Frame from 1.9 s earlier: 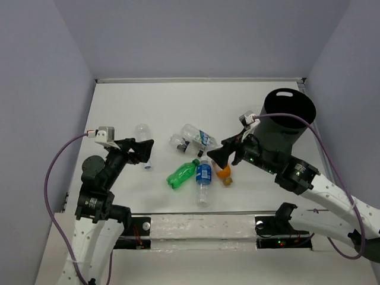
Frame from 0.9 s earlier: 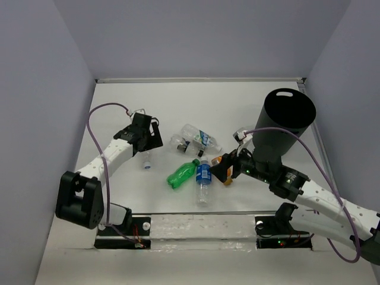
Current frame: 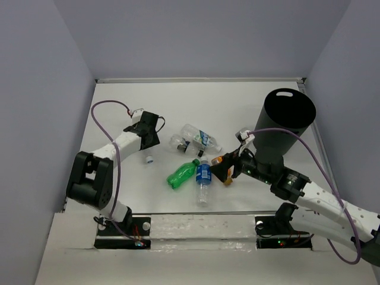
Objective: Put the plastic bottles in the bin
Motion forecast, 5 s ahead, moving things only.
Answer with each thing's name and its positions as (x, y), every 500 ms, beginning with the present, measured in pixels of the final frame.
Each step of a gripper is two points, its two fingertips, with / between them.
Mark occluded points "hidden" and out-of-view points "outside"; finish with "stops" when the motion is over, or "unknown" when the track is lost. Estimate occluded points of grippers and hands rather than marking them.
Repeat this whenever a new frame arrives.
clear unlabelled bottle: (145, 141) (164, 136) (179, 143) (190, 144) (236, 105) (281, 93) hidden hidden (291, 128) stops
orange bottle: (222, 169) (222, 169) (222, 169) (222, 169) (222, 169) (222, 169) (222, 169) (222, 169) (222, 169) (225, 168) (240, 127)
robot's left gripper: (139, 146)/(152, 141) (162, 146)/(175, 145) (183, 152)/(194, 156) (185, 151)/(200, 158) (176, 142)/(193, 152) (154, 139)/(174, 148) (147, 138)/(168, 145) (144, 135)/(165, 140) stops
robot's right gripper: (208, 167)/(221, 157) (199, 138)/(216, 132) (184, 134)/(200, 130) (184, 132)/(194, 129) (228, 82)/(241, 84) (301, 71)/(318, 78) (287, 80)/(311, 86) (212, 150)/(228, 143) (212, 167)/(228, 161) (216, 164)/(228, 159) (235, 118)/(250, 116)

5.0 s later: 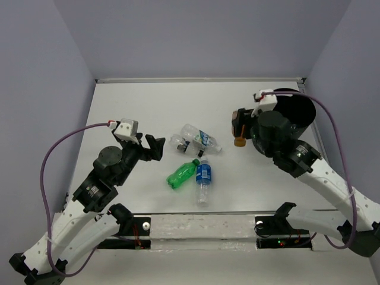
orange bottle: (239, 128) (293, 95) (277, 113) stops
bottle with blue label: (204, 181) (204, 181) (204, 181) (204, 181) (204, 181) (212, 173) (254, 116) (293, 90) (292, 107) (290, 112) (290, 112)
robot's left gripper: (143, 133)/(164, 138) (141, 133)/(163, 138) (141, 133)/(162, 138) (139, 132)/(161, 136) (139, 132)/(161, 136) (140, 132)/(161, 136) (138, 132)/(160, 136) (137, 132)/(158, 137) stops
robot's right gripper: (235, 118)/(251, 116) (297, 74)/(314, 80) (280, 81)/(304, 87) (197, 171)/(216, 165) (196, 177)/(214, 173) (203, 173)/(217, 170) (237, 97)/(254, 98) (302, 65)/(320, 71) (298, 82)/(324, 90) (234, 96)/(256, 96) (186, 161)/(204, 164)

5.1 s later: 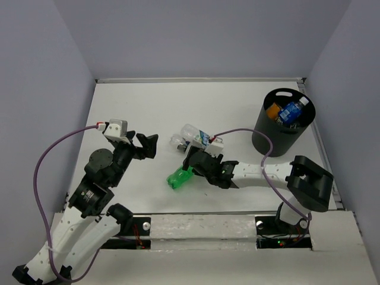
bottle with blue label: (290, 112) (290, 112) (290, 112) (290, 112) (290, 112) (290, 112) (291, 112) (293, 125) hidden (284, 129) (284, 129)
green bottle: (182, 174) (184, 175) (189, 179) (203, 172) (215, 142) (289, 85) hidden hidden hidden hidden hidden
robot's left gripper: (135, 131)/(157, 134) (136, 131)/(158, 135) (136, 131)/(158, 135) (136, 131)/(157, 135) (135, 131)/(157, 135) (135, 131)/(157, 135) (136, 131)/(157, 135) (136, 131)/(157, 135) (136, 131)/(157, 135) (132, 130)/(154, 133) (120, 131)/(143, 131)
robot's right gripper: (184, 161)/(202, 166) (179, 163)/(196, 169) (187, 168)/(200, 172) (200, 159)/(213, 160) (212, 129)/(228, 128) (298, 67)/(314, 74) (281, 79)/(296, 82) (276, 88)/(298, 92) (253, 79)/(270, 79) (193, 130)/(203, 122) (173, 153)/(180, 141)

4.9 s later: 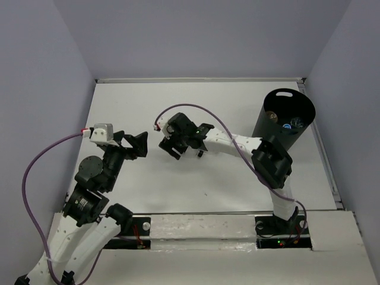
clear bottle with blue-green label: (200, 138) (202, 136) (202, 135) (202, 135) (203, 135) (209, 129) (242, 115) (296, 95) (296, 98) (290, 103) (291, 104)
robot's right gripper: (172, 153)/(180, 140) (175, 150)/(182, 138) (184, 128)/(200, 119) (197, 116)/(214, 112) (196, 123)/(214, 120) (203, 122)/(215, 120) (245, 68)/(263, 69) (303, 67)/(320, 73) (297, 77)/(314, 83) (297, 67)/(313, 72) (194, 117)/(212, 113)

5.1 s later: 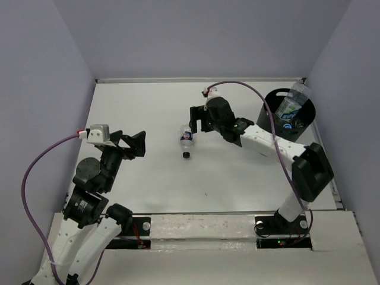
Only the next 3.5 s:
small bottle with black cap: (186, 141) (198, 135) (258, 105) (303, 91) (302, 96) hidden hidden (309, 102)
robot's left gripper: (122, 130)/(144, 131) (122, 130)/(144, 131) (122, 130)/(144, 131) (123, 131)/(145, 132) (121, 131)/(143, 133) (121, 131)/(143, 133) (123, 130)/(145, 132) (130, 128)/(151, 130)
robot's right gripper: (190, 123)/(208, 119) (179, 133)/(195, 131) (191, 119)/(204, 118) (312, 71)/(331, 80) (313, 78)/(330, 85) (302, 89)/(323, 97) (290, 86)/(311, 94) (264, 105)/(282, 102)

